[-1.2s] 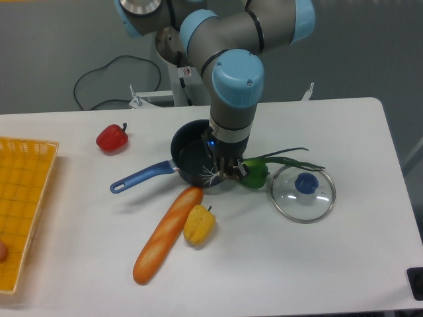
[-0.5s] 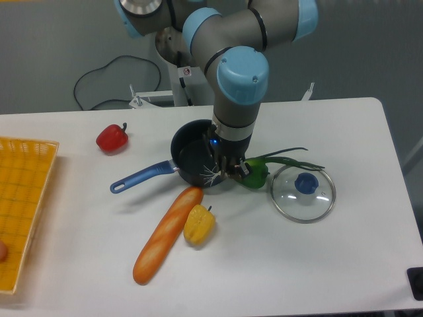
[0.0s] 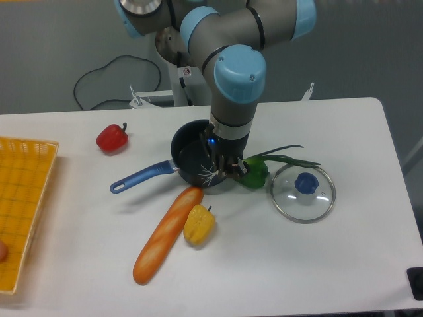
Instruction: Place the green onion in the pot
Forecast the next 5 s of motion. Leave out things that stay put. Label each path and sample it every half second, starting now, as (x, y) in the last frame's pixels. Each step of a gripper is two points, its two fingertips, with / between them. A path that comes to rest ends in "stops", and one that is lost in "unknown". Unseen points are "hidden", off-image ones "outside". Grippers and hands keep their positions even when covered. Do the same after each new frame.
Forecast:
green onion: (261, 160) (250, 151) (228, 140) (205, 139) (185, 139) (171, 137) (168, 139) (169, 141) (172, 144) (173, 147) (174, 150)
gripper: (227, 176)/(224, 172) (218, 167)/(214, 163) (194, 150)/(190, 146) (165, 157)/(161, 153) (150, 157)/(145, 153) (134, 155)/(130, 151) (133, 158)/(129, 154) (135, 160)/(131, 156) (140, 165)/(136, 161) (141, 167)/(137, 163) (146, 170)/(141, 166)

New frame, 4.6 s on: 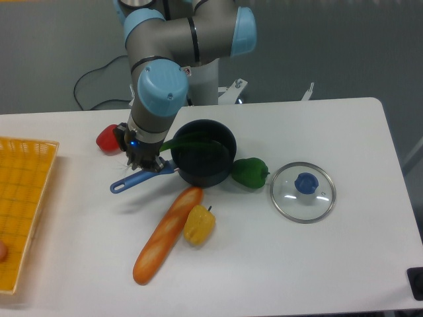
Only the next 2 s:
green onion: (173, 147) (174, 150) (175, 151) (175, 151) (174, 163)
gripper: (142, 168)/(137, 164) (147, 170)/(142, 165) (147, 170)/(142, 165) (151, 169)/(145, 163) (152, 170)/(144, 161)

